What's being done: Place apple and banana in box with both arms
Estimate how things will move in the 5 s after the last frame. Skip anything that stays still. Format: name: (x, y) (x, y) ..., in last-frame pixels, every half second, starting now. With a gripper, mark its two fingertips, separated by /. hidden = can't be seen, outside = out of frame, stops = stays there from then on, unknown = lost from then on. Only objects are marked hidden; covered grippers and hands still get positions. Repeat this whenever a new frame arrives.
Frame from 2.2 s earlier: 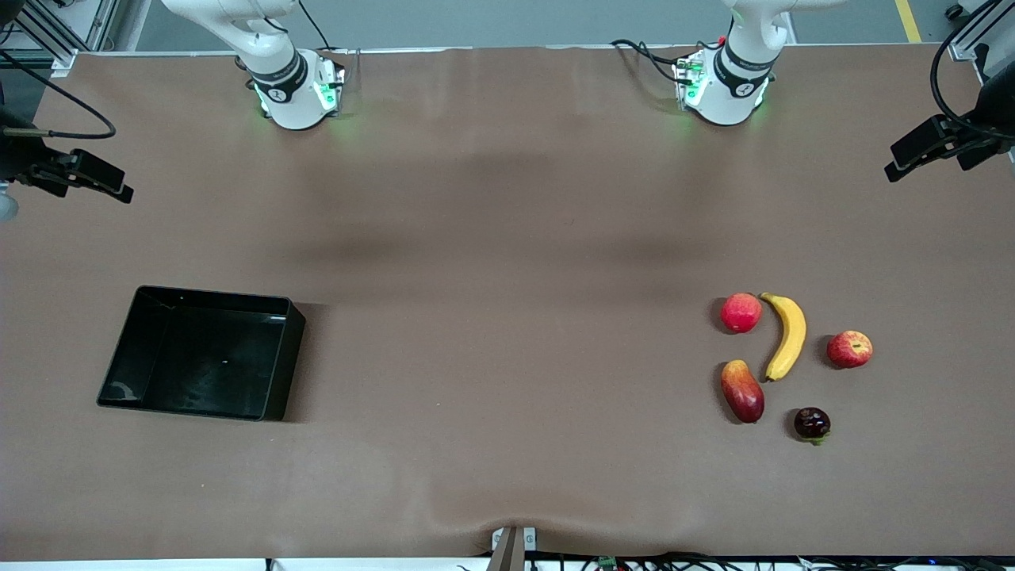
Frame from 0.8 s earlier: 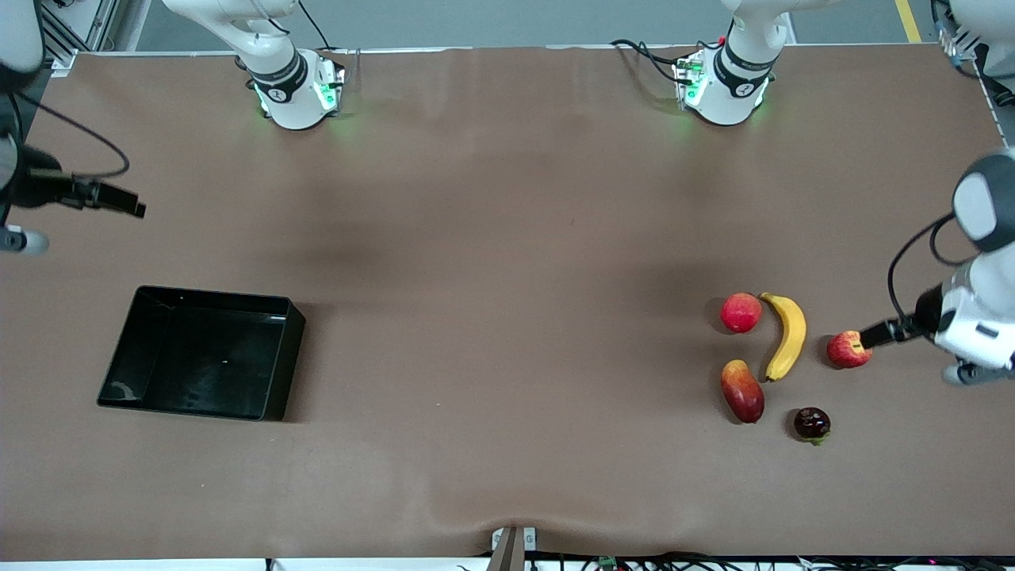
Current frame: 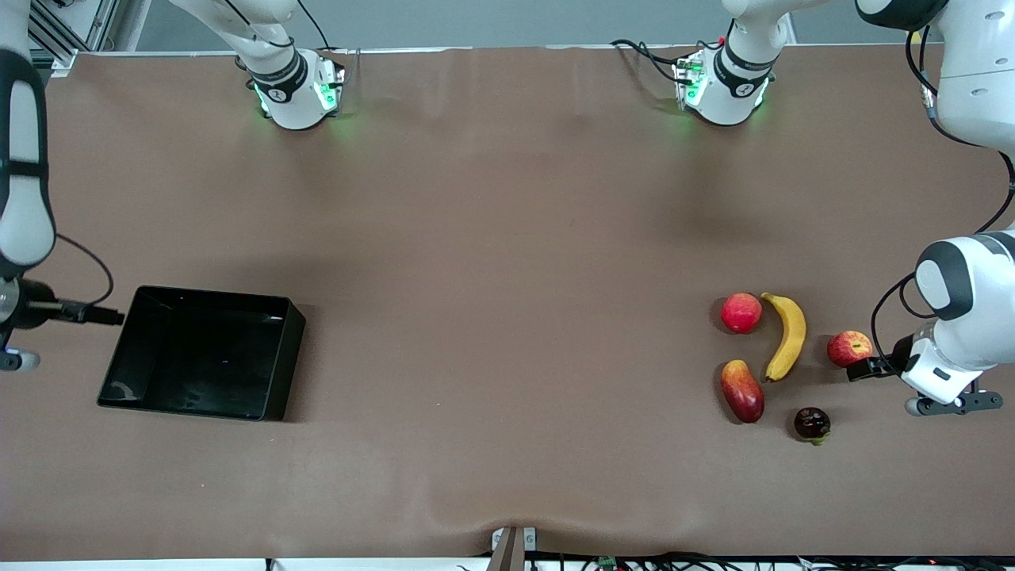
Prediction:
black box: (201, 352) (201, 352) (201, 352) (201, 352) (209, 345) (216, 337) (314, 330) (424, 324) (530, 317) (544, 315) (555, 312)
red apple: (850, 349) (850, 349) (850, 349) (850, 349) (853, 354) (856, 359) (824, 363) (787, 365) (750, 367) (714, 348) (676, 331)
robot's left gripper: (852, 377)/(899, 372) (854, 361)/(898, 357) (846, 362)/(889, 357) (837, 356)/(878, 353) (830, 348)/(871, 344) (837, 354)/(870, 352) (852, 371)/(888, 368) (798, 376)/(831, 364) (734, 372)/(766, 357) (715, 358)/(745, 338) (653, 337)/(680, 314)
robot's right gripper: (71, 313)/(118, 320) (78, 351)/(122, 356) (109, 350)/(149, 353) (137, 353)/(149, 353) (140, 357)/(141, 357) (145, 355)/(146, 355) (245, 349)/(246, 349) (346, 339)/(347, 339) (453, 317)/(455, 317) (479, 309)/(481, 309) (466, 310)/(496, 313)

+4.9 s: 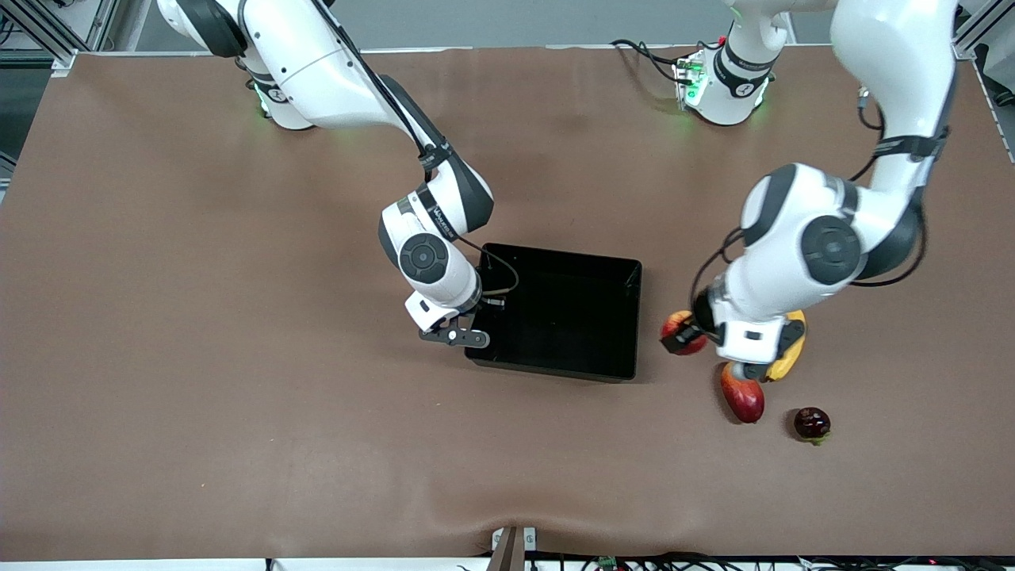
red apple: (684, 333) (642, 322) (601, 311) stops
yellow banana: (788, 335) (788, 335) (788, 335) (788, 335) (788, 335) (788, 335) (788, 336) (787, 338) (787, 339) (797, 315) (722, 292)
robot's left gripper: (665, 341)/(693, 318) (597, 332)/(621, 309) (587, 320)/(610, 299) (589, 320)/(614, 296) (620, 364)/(648, 332) (768, 381)/(801, 355) (792, 351)/(830, 338) (777, 340)/(816, 334) (778, 332)/(795, 330) (790, 309)/(808, 308) (715, 281)/(736, 277)
robot's right gripper: (470, 309)/(494, 312) (449, 317)/(492, 322) (328, 331)/(373, 337) (213, 317)/(259, 321) (108, 258)/(165, 261) (72, 226)/(130, 230) (99, 212)/(157, 213) (112, 182)/(171, 182) (110, 184)/(170, 183) (73, 222)/(132, 226) (75, 230)/(134, 234)

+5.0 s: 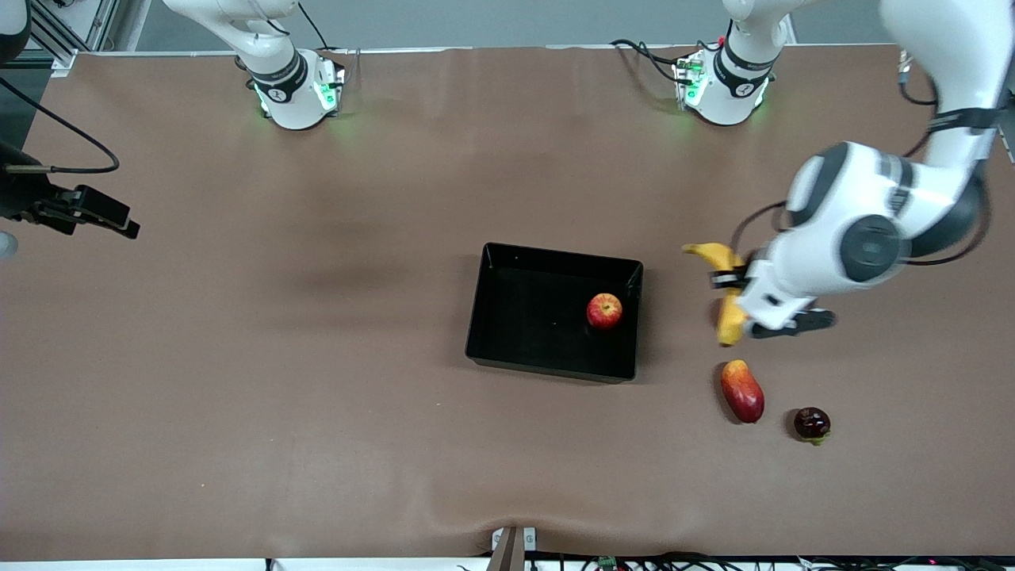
yellow banana: (728, 292) (598, 302) (560, 307) (536, 312) stops
robot's left gripper: (722, 281)/(742, 278) (590, 291)/(609, 288) (540, 293)/(559, 292) (530, 302)/(547, 302) (529, 332)/(573, 331) (722, 408)/(773, 396) (818, 363)/(879, 347) (851, 281)/(922, 271) (856, 206)/(924, 199) (864, 170)/(934, 163) (869, 200)/(936, 194)
robot's right gripper: (76, 229)/(134, 233) (48, 224)/(107, 231) (46, 202)/(109, 204) (70, 205)/(132, 204) (75, 193)/(139, 192) (55, 170)/(127, 166) (63, 181)/(132, 178) (70, 197)/(137, 199) (44, 194)/(107, 200) (18, 174)/(79, 183) (46, 194)/(109, 197)

